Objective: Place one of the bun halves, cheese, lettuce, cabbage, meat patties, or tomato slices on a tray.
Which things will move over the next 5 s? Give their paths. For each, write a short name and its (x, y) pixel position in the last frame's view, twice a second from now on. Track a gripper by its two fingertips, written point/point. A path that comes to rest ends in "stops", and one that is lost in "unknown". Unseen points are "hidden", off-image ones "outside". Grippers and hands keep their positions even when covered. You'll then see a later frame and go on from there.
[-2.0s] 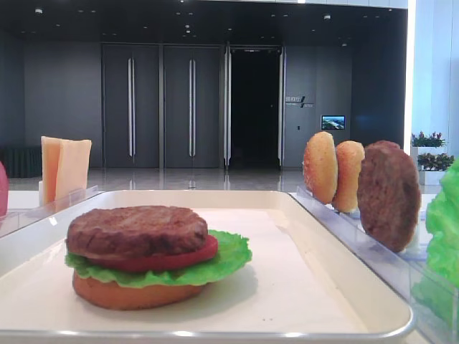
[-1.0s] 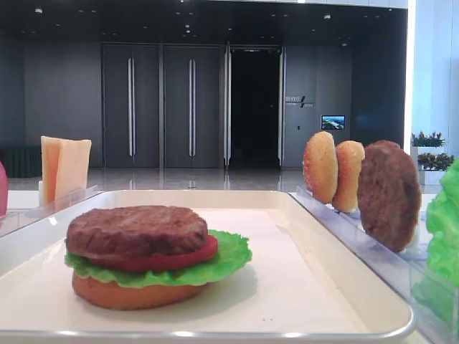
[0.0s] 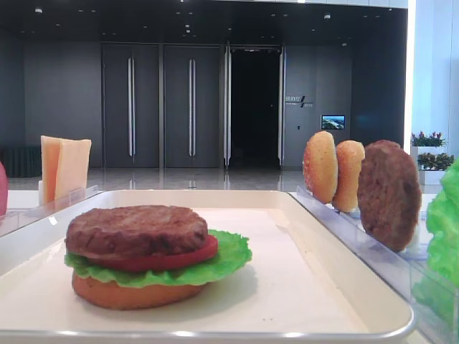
robot's left gripper: outside outside outside outside/(13, 76) (32, 82)/(63, 80) (72, 98)/(103, 95) (70, 122)/(102, 121) (73, 137)/(104, 136) (74, 147)/(105, 146) (73, 159)/(104, 159) (73, 161)/(101, 161)

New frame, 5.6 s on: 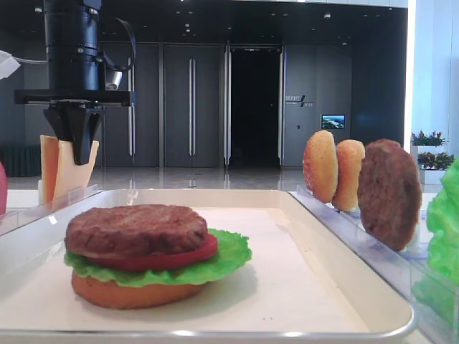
orange cheese slice: (74, 174) (76, 118) (78, 62) (41, 18) (5, 24) (28, 39) (74, 38) (118, 41) (126, 125) (136, 171) (136, 181)
robot's left gripper: (83, 162)/(85, 162) (84, 142)/(87, 142) (84, 60)/(87, 60) outside outside outside outside (101, 17)/(102, 11) (115, 109)/(117, 104) (127, 148)/(129, 144) (126, 156)/(129, 151)

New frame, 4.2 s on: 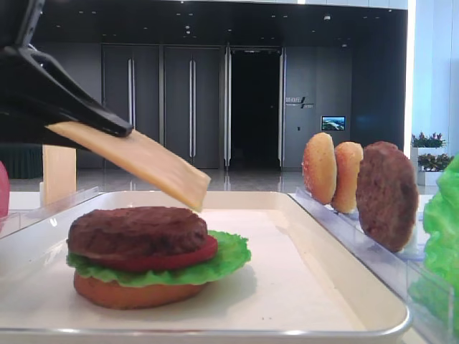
orange cheese slice: (134, 162) (138, 178) (134, 183) (105, 187) (86, 180) (84, 174) (91, 157) (104, 136) (125, 149) (132, 173) (121, 196)
robot's left gripper: (123, 136)/(125, 131) (127, 154)/(129, 149) (123, 165)/(132, 144) (102, 181)/(123, 135) (69, 153)/(90, 108) (61, 158)/(80, 121) (69, 141)/(71, 136) (84, 115)/(86, 110) (110, 121)/(112, 116) (113, 150)/(115, 145) (95, 187)/(111, 156)

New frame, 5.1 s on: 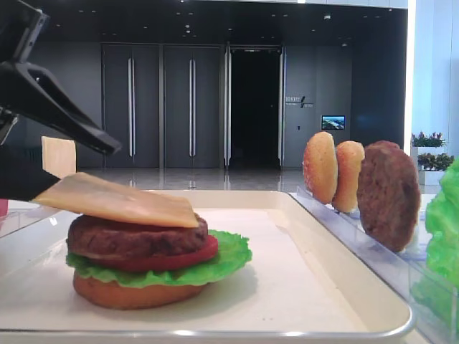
orange cheese slice: (117, 201) (111, 207) (112, 212) stops
robot's left gripper: (90, 195)/(114, 150) (82, 203)/(116, 147) (59, 225)/(100, 171) (46, 223)/(91, 175) (45, 196)/(88, 153) (26, 92)/(62, 60) outside outside stops

